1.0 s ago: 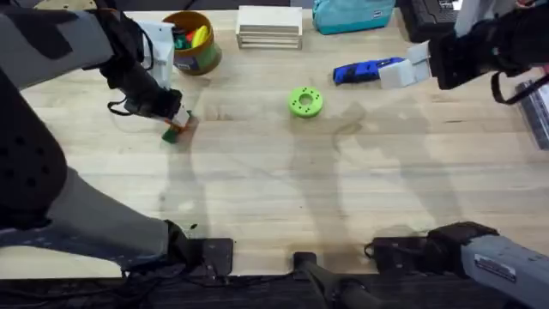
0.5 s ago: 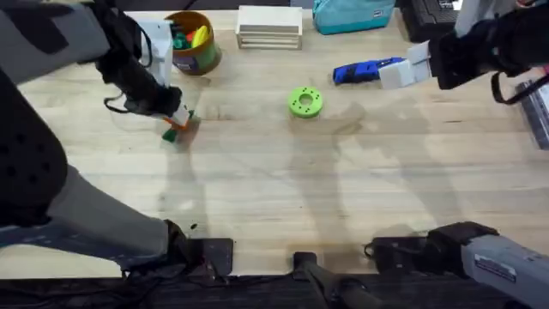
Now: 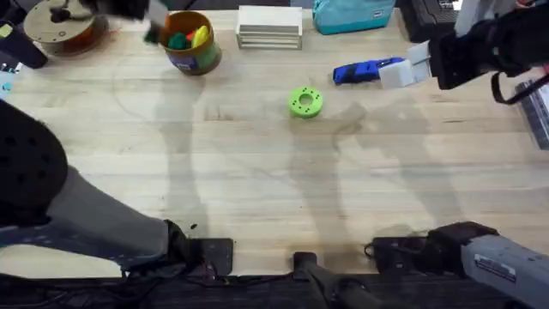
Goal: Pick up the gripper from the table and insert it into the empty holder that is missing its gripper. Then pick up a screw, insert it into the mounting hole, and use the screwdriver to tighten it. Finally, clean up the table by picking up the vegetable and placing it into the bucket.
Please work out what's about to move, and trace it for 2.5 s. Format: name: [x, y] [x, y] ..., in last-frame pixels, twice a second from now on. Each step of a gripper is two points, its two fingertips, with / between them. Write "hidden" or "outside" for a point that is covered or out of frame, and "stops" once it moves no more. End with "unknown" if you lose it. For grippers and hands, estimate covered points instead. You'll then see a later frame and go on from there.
toy carrot with green leaves: [158, 27] [169, 16] [176, 14] [179, 19] stops
left gripper: [168, 15]/[161, 26] [179, 6]/[171, 12] [186, 6]/[177, 9] [192, 12]/[180, 12] outside outside

